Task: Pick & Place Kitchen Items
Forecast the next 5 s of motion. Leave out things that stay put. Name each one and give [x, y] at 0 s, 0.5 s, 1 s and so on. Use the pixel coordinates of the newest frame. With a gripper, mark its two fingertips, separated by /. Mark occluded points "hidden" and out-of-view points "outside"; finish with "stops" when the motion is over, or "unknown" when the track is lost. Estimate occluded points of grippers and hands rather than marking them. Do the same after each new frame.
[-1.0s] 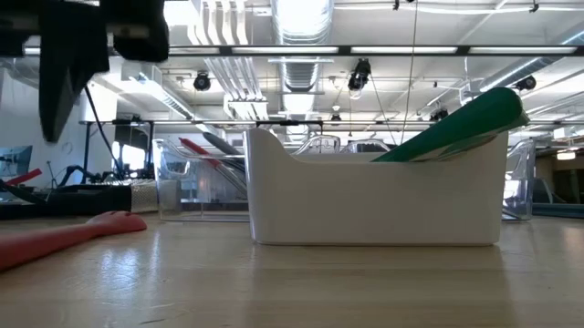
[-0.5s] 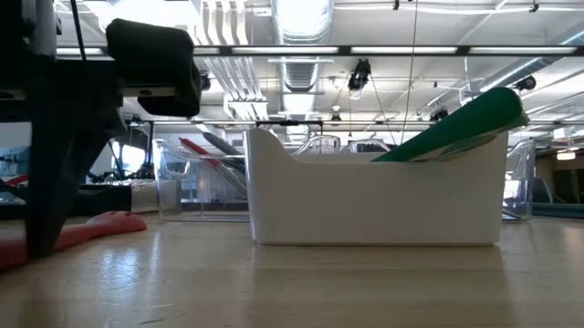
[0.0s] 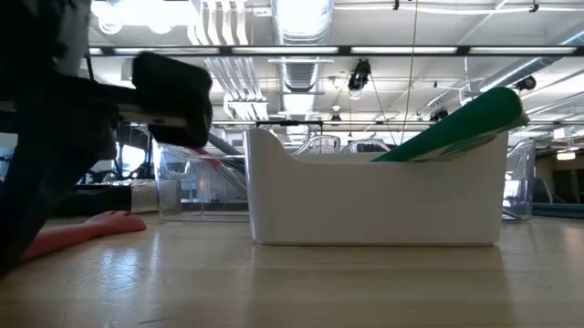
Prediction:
red slotted spoon: [66, 238] [38, 156] [79, 72] [176, 22] [239, 31] [253, 66] [260, 94] [260, 113] [253, 129] [247, 141] [241, 150]
robot's left gripper: outside outside outside outside outside outside [241, 46]/[241, 38] [226, 84]/[228, 76] [226, 89]/[229, 82] [231, 107]/[237, 94] [217, 122]/[223, 120]
robot's right gripper: outside outside outside outside outside outside outside outside/[403, 1] [404, 1]/[404, 7] [410, 1]/[410, 8] [414, 4]/[414, 12]

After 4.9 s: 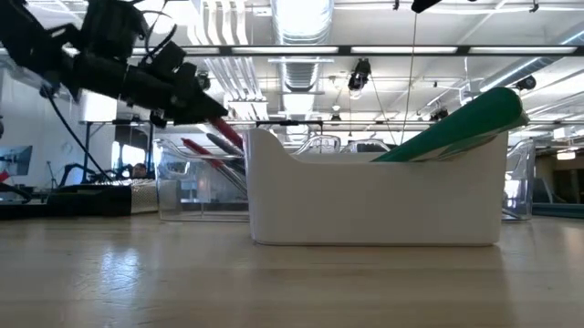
red slotted spoon: [245, 147] [228, 163] stops
robot's left gripper: [221, 116]/[229, 110] [189, 98]/[189, 99] outside outside outside [138, 41]/[130, 36] [141, 96]/[133, 93] [138, 94]/[130, 91] [137, 105]/[128, 103] stops
robot's right gripper: [414, 4]/[414, 12] [413, 5]/[413, 12] outside outside outside outside outside [487, 31]/[486, 32] [482, 81]/[481, 81] [448, 95]/[448, 96] [456, 90]/[455, 90]

